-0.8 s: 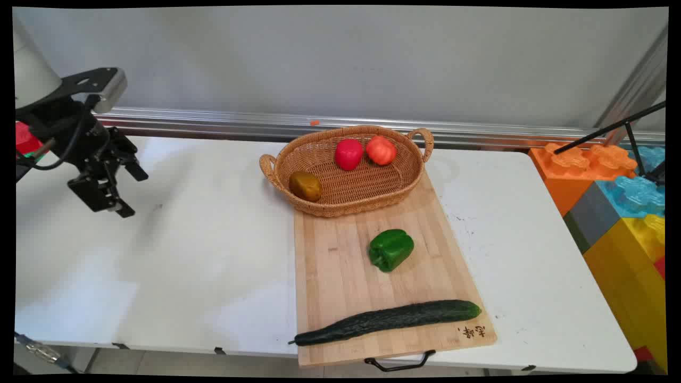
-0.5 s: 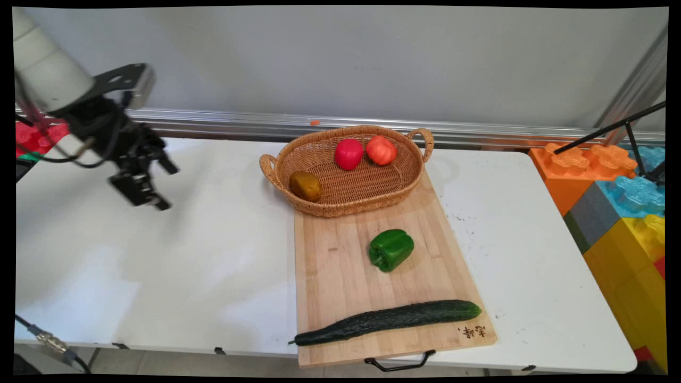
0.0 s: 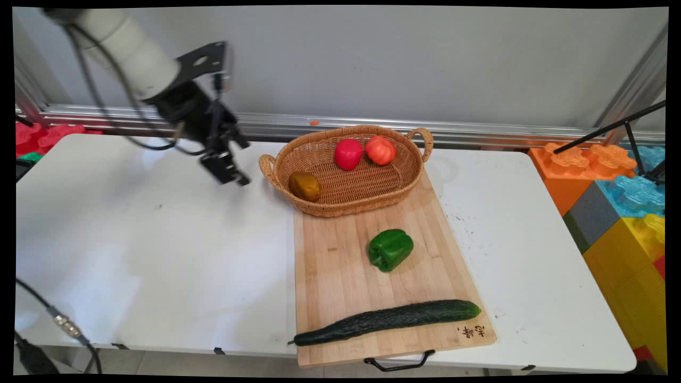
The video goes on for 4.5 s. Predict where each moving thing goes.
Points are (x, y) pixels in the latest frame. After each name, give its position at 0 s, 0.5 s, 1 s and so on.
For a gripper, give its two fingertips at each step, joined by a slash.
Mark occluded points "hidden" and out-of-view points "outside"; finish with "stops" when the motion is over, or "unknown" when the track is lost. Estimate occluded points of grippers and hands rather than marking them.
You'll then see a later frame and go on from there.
brown kiwi fruit: (305, 186) (305, 186) (305, 186) (306, 186) (309, 185) (321, 174) (333, 163) (341, 170) (342, 212) (343, 235)
robot gripper: (246, 182)/(247, 146) (280, 172)/(281, 137) (302, 184)/(311, 150) (305, 195)/(318, 162) (306, 198)/(320, 170) (323, 186)/(331, 160) (339, 173)/(343, 149) (352, 179)/(350, 156) (356, 220)/(350, 196) (359, 243)/(350, 217)

